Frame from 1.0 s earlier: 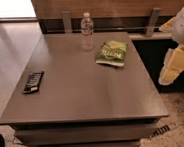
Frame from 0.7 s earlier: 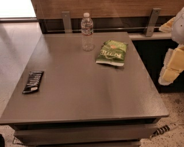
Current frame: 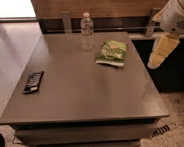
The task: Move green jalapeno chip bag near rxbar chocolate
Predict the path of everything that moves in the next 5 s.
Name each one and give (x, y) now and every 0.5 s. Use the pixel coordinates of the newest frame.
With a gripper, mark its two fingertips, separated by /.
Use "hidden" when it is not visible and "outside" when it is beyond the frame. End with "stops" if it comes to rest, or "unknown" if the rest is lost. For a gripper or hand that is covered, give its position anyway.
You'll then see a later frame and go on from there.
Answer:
green jalapeno chip bag: (112, 53) (112, 53) (112, 53) (112, 53) (112, 52) (112, 50) (112, 49) (113, 48) (113, 48) (114, 48) (116, 48)
robot gripper with yellow fingers: (152, 67)/(153, 19) (131, 54)/(137, 17) (122, 55)/(129, 24) (117, 57)/(125, 30) (114, 56)/(121, 34) (111, 55)/(116, 38) (109, 53)/(112, 45) (109, 51)/(111, 47) (110, 51)/(111, 47) (110, 50)/(112, 47) (112, 51)/(113, 47)

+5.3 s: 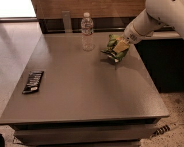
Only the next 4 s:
green jalapeno chip bag: (117, 48) (119, 50) (110, 52) (96, 56) (79, 62) (65, 70) (63, 75) (63, 75) (62, 80)
robot gripper with yellow fingers: (113, 51)/(115, 48) (115, 53)/(116, 49) (107, 56)/(108, 51) (93, 60)/(94, 55) (77, 66)/(78, 61) (63, 73)/(65, 68) (61, 79)/(63, 74) (60, 79)/(63, 74) (58, 82)/(66, 66)

